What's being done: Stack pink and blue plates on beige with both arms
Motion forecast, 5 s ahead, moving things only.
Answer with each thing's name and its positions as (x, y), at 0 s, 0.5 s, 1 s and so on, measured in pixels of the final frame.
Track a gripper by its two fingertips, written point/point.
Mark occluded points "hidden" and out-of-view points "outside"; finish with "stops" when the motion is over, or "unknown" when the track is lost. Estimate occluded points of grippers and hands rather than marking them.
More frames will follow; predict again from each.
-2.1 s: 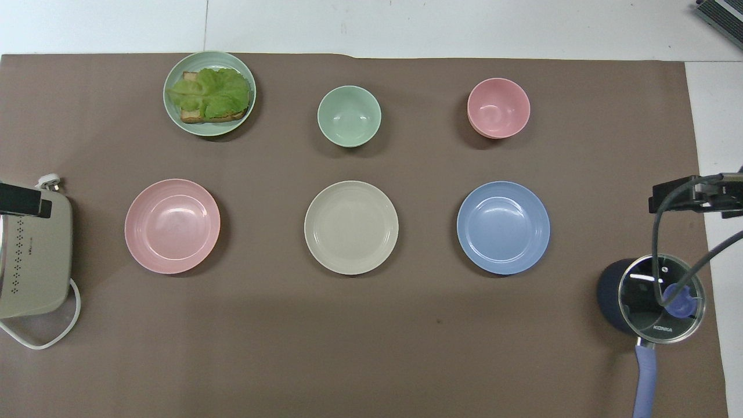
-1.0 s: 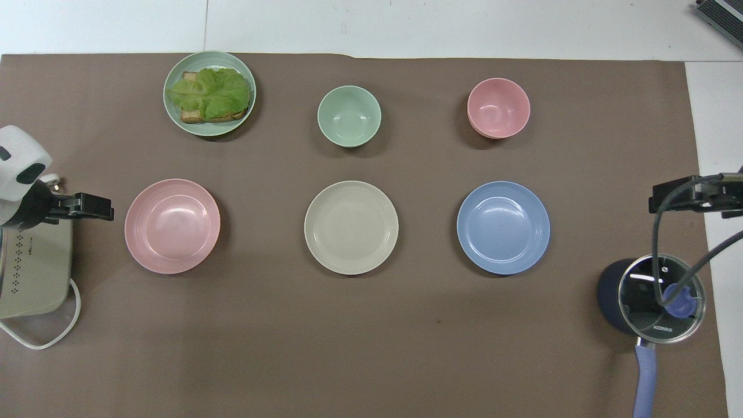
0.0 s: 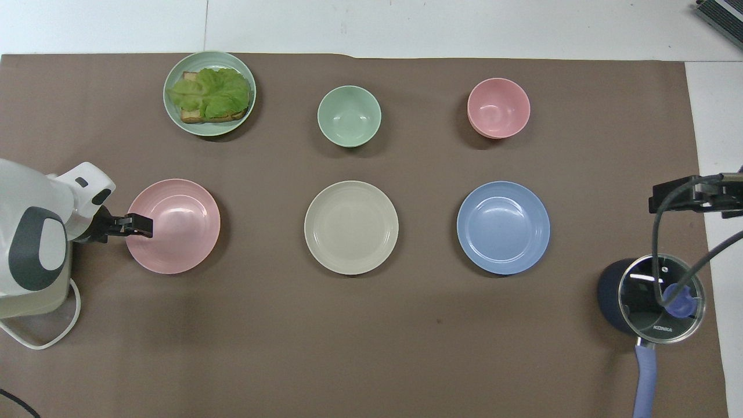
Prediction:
pink plate: (172, 226) (172, 226) (172, 227) (177, 231) (202, 214) (318, 212) (344, 221) (347, 223) (346, 222) (349, 225) (351, 226)
robot's left gripper: (148, 232)/(105, 237) (148, 238)/(107, 245) (135, 243)/(128, 244) (125, 239)/(123, 240) (183, 227)/(181, 228) (283, 230)/(281, 231) (305, 243)/(303, 244) (306, 243)/(305, 244) (306, 239)/(304, 240) (314, 228)/(294, 240) (244, 190)/(201, 210)

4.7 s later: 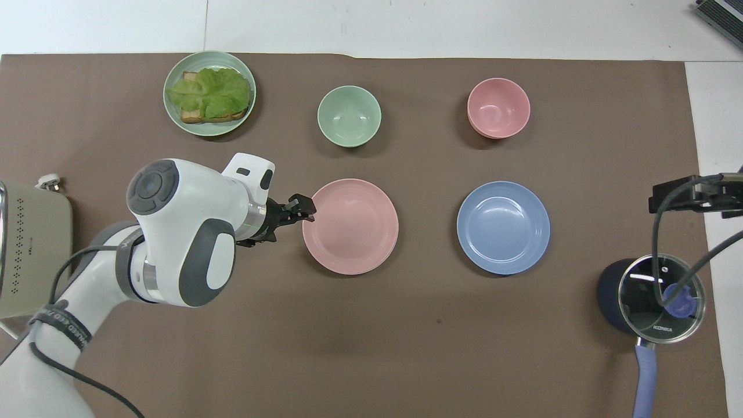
blue plate: (503, 228) (503, 228) (503, 228) (503, 228) (503, 228) (503, 228) (506, 220) (516, 211) (480, 206) (386, 217) (346, 223)
robot's left gripper: (309, 215)/(275, 234) (181, 181)/(132, 197) (97, 180)/(35, 188) (69, 177)/(2, 185) (68, 180)/outside (62, 179)/outside stops
robot's right gripper: (723, 210)/(654, 206) (722, 205)/(655, 201) (662, 188)/(608, 191) (591, 203)/(549, 207) (576, 218)/(536, 221) (562, 222)/(532, 222) (548, 218)/(546, 218) (575, 203)/(573, 203) (512, 200)/(510, 201) (414, 215)/(412, 215) (395, 225)/(393, 225)

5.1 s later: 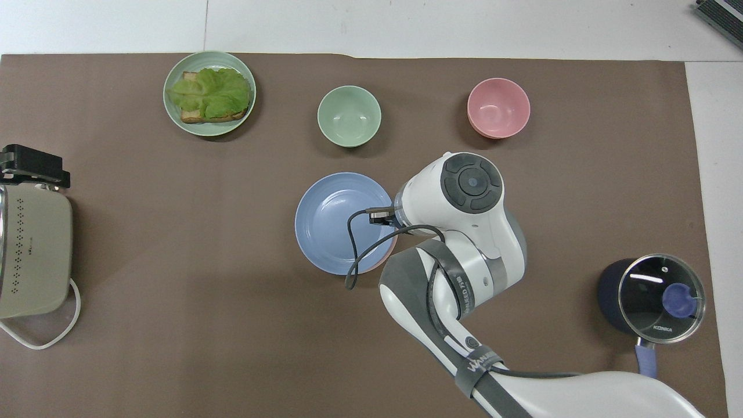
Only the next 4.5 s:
robot's right gripper: (397, 225)/(395, 225) (412, 224)/(394, 224) (490, 175)/(443, 173) (562, 167)/(505, 161) (667, 184)/(601, 168) outside/(700, 202) (742, 218)/(674, 215) stops

